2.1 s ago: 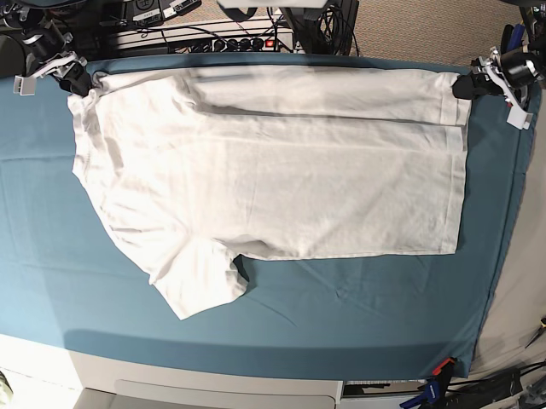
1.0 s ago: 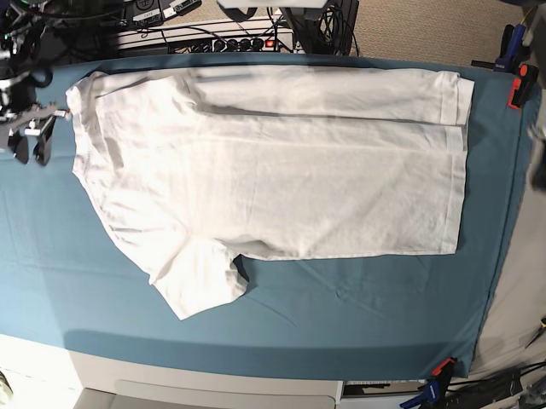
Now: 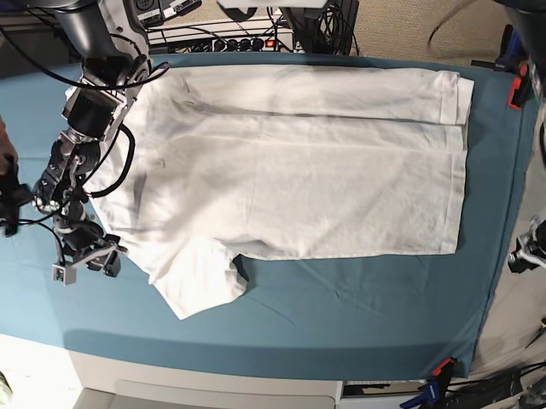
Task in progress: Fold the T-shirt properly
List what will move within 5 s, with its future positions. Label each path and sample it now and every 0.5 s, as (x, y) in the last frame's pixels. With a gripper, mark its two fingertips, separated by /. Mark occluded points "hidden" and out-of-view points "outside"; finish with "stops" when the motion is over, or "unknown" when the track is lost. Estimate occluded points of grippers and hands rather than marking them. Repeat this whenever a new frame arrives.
robot's left gripper: (522, 270)/(516, 273) (483, 249)/(478, 254) (455, 249)/(451, 254) (449, 248)/(443, 254) (456, 250)/(450, 257) (452, 246)/(446, 252) (452, 251)/(452, 251) stops
robot's right gripper: (122, 267)/(107, 262) (127, 267)/(112, 263) (128, 262)/(114, 258) (128, 262)/(114, 258) (128, 262)/(114, 258) (128, 262)/(114, 258) (122, 262)/(103, 256) (121, 268)/(106, 259) (132, 263)/(118, 253) (151, 264)/(137, 255) (144, 253)/(143, 252)

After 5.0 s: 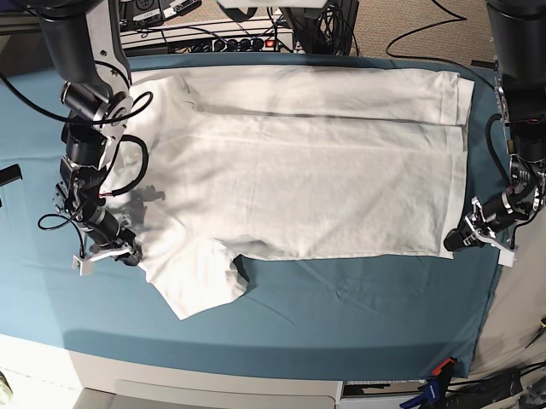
white T-shirt: (264, 169) (264, 169) (264, 169) (265, 164) (266, 158) (267, 153) (266, 150) (264, 145) (262, 141) stops
robot's left gripper: (453, 251)/(452, 252) (454, 253)/(453, 254) (453, 256)/(453, 256) (469, 244)/(469, 245) (455, 225)/(455, 225) (480, 231)/(480, 231) (484, 220)/(484, 220) (475, 207)/(474, 207) (471, 199)/(470, 199) (463, 187)/(463, 186) (477, 196)/(476, 196)
robot's right gripper: (144, 253)/(143, 252) (150, 251)/(149, 250) (143, 247)/(142, 247) (146, 241)/(145, 241) (137, 218)/(136, 218) (122, 201)/(121, 201) (119, 197)/(118, 198) (122, 189)/(121, 189) (112, 167)/(111, 168) (114, 156)/(113, 157) (103, 156)/(102, 156)

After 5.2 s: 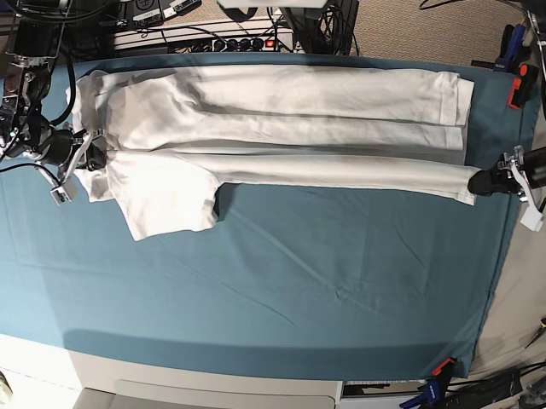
white T-shirt: (260, 136) (259, 134) (258, 133) (258, 133) (258, 133) (258, 133) (258, 133) (259, 133) (261, 132) (266, 129) (268, 126)
robot's left gripper: (476, 196)/(476, 195) (473, 183)/(473, 183) (475, 188)/(474, 188) (483, 192)/(475, 191) (514, 220)/(506, 219) stops
robot's right gripper: (101, 155)/(100, 155) (100, 154)/(99, 154) (99, 153)/(98, 153) (96, 151)/(83, 156) (55, 223)/(42, 221) (128, 232)/(120, 225) (144, 223)/(133, 218) (145, 220)/(144, 220) (147, 245)/(147, 245) (180, 165)/(179, 166) (196, 91)/(195, 92)

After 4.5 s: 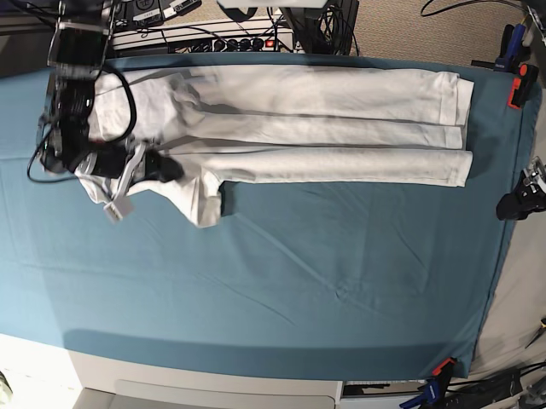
white T-shirt: (266, 129) (268, 126) (268, 126) (268, 126) (268, 126) (268, 126) (268, 126) (268, 126) (258, 126) (231, 127) (206, 126)
robot's left gripper: (513, 223)/(505, 222) (513, 221)/(504, 220) (513, 221)/(504, 220) (512, 215)/(503, 214) (507, 166)/(494, 165) (494, 145)/(478, 142) (455, 141)/(440, 137) (443, 134)/(439, 134) (398, 136)/(396, 133) (346, 143)/(344, 139) (263, 130)/(261, 125)
robot's right gripper: (180, 165)/(179, 166) (196, 91)/(195, 92) (186, 77)/(185, 78) (194, 90)/(182, 102) (150, 144)/(133, 148) (123, 133)/(108, 129) (126, 138)/(112, 134) (126, 138)/(111, 134) (109, 132)/(95, 127) (64, 128)/(50, 121) (48, 122)/(34, 116)

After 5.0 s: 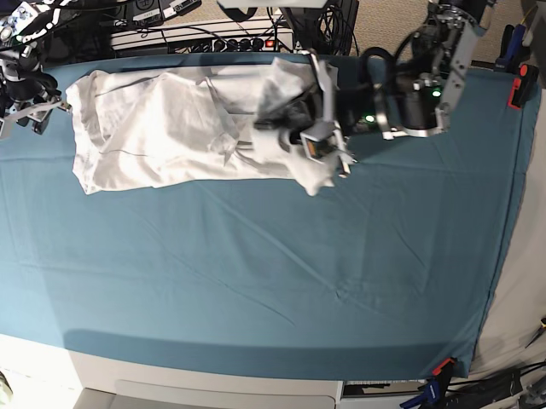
white T-shirt: (206, 126) (200, 127) (196, 125) stops
robot's left gripper: (263, 130)/(261, 125) (242, 140)/(240, 136) (217, 108)/(215, 104) (213, 121)/(212, 116) (218, 135)/(212, 117) (333, 196)/(333, 196) (327, 133)/(327, 133) (271, 99)/(270, 98) (237, 134)/(237, 133) (221, 146)/(221, 146) (186, 151)/(185, 151)

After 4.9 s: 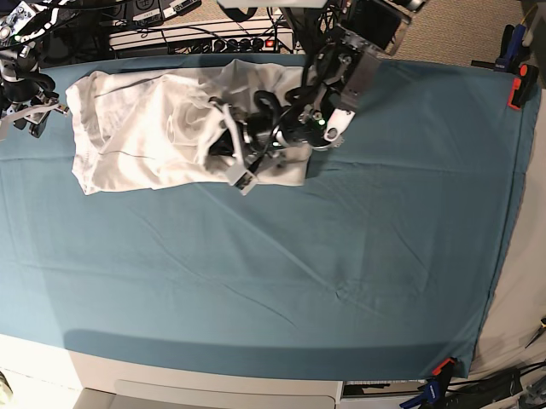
robot's left gripper: (206, 151)/(205, 150) (167, 175)/(167, 174) (185, 179)/(184, 178) (189, 148)/(188, 148) (150, 130)/(150, 130) (189, 134)/(189, 133) (163, 143)/(162, 143) (196, 202)/(195, 202) (178, 202)/(178, 202) (323, 249)/(312, 236) (486, 310)/(467, 295)
robot's right gripper: (45, 126)/(31, 120) (45, 126)/(31, 120) (45, 126)/(31, 120) (45, 126)/(31, 120) (45, 127)/(31, 120) (45, 127)/(31, 120) (47, 129)/(33, 123) (47, 129)/(33, 123) (47, 129)/(33, 123) (24, 148)/(5, 141) (23, 175)/(23, 167)

